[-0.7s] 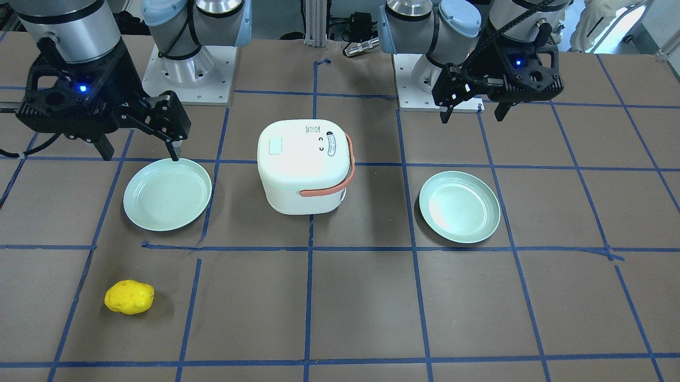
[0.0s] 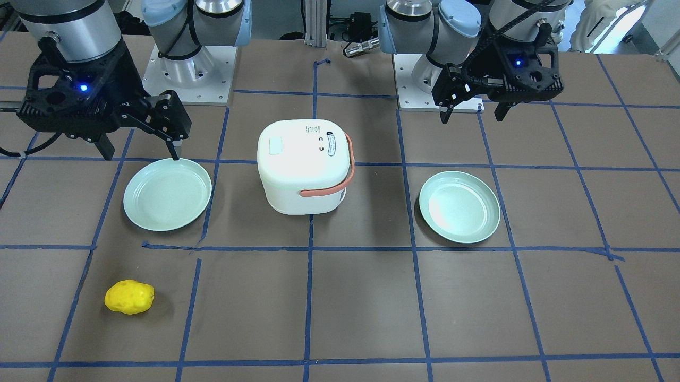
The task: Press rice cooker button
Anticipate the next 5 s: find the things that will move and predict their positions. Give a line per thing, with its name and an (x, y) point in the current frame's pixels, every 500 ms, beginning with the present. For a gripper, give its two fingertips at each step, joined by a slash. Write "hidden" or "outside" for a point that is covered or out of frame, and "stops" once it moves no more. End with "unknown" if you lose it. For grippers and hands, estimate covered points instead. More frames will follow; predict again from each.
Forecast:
robot's right gripper: (175, 156)/(113, 155) (175, 156)/(113, 155) (175, 156)/(113, 154) (175, 155)/(113, 154) (181, 153)/(125, 152) (220, 145)/(211, 145) (257, 139)/(257, 139) (272, 141)/(272, 141) (274, 144)/(274, 144) (274, 146)/(273, 146) (269, 148)/(239, 148)

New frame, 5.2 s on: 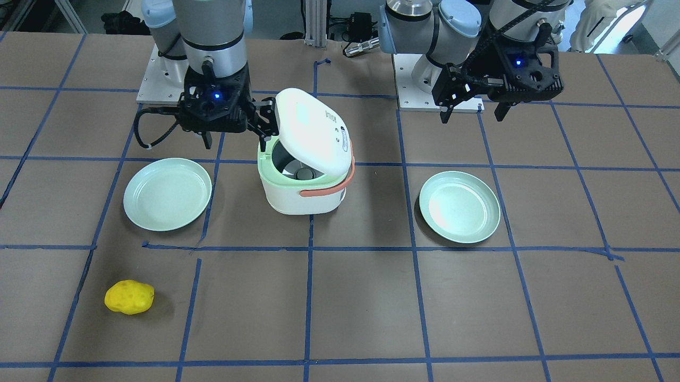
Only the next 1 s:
robot's right gripper: (259, 150)/(212, 147) (204, 146)/(146, 142) (181, 148)/(120, 143)

